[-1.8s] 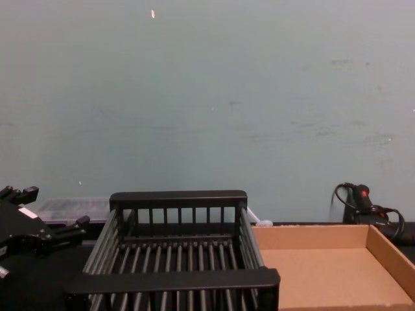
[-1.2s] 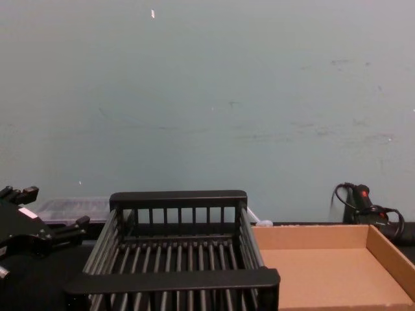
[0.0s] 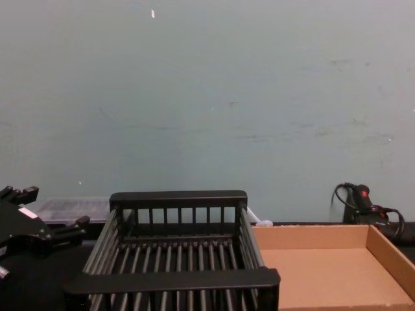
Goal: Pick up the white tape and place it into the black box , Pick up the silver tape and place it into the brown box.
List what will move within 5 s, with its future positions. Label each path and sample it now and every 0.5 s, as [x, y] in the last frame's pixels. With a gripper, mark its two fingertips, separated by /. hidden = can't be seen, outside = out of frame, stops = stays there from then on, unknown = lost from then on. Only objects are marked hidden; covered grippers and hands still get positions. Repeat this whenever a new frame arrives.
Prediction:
silver tape roll: hidden hidden [414, 305] [397, 283] [375, 257] [353, 249] [353, 249] [353, 281] stops
right gripper: outside outside outside outside [378, 242]/[385, 235] [356, 235]/[365, 229] [356, 235]/[365, 229] [348, 239]/[372, 225] [344, 239]/[378, 221] [341, 244]/[381, 221] [332, 272]/[366, 238]

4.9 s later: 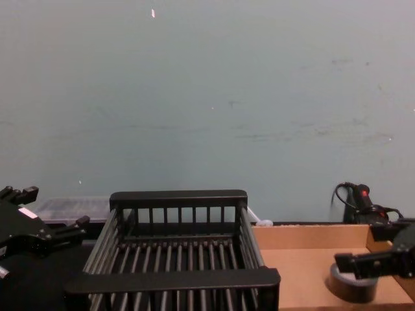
right gripper: [337, 262]/[373, 232] [314, 300]/[344, 263] [292, 310]/[319, 297] outside outside outside outside outside outside outside outside

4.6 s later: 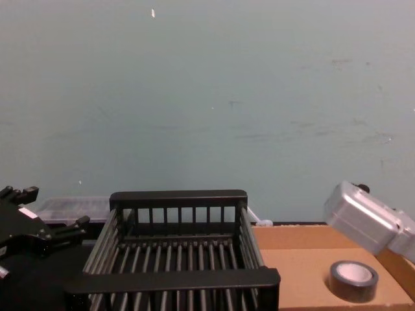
white tape roll: hidden hidden hidden hidden hidden hidden [359, 305] [342, 279] [307, 245] [268, 227] [240, 221]
right gripper: outside outside outside outside outside outside [361, 281]/[366, 274] [345, 256]/[350, 250] [312, 224]/[316, 220] [275, 207]/[279, 203] [248, 202]/[252, 198]

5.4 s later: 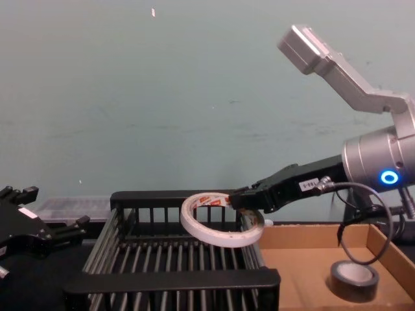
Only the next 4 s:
white tape roll: [222, 220] [220, 245] [213, 271] [207, 292] stops
right gripper: [230, 201]/[234, 198] [229, 203]/[237, 196] [224, 207]/[243, 191] [222, 208]/[252, 183] [250, 192]/[288, 165] [318, 200]/[367, 169] [348, 228]/[398, 198] [351, 231]/[402, 202] [350, 230]/[401, 202]

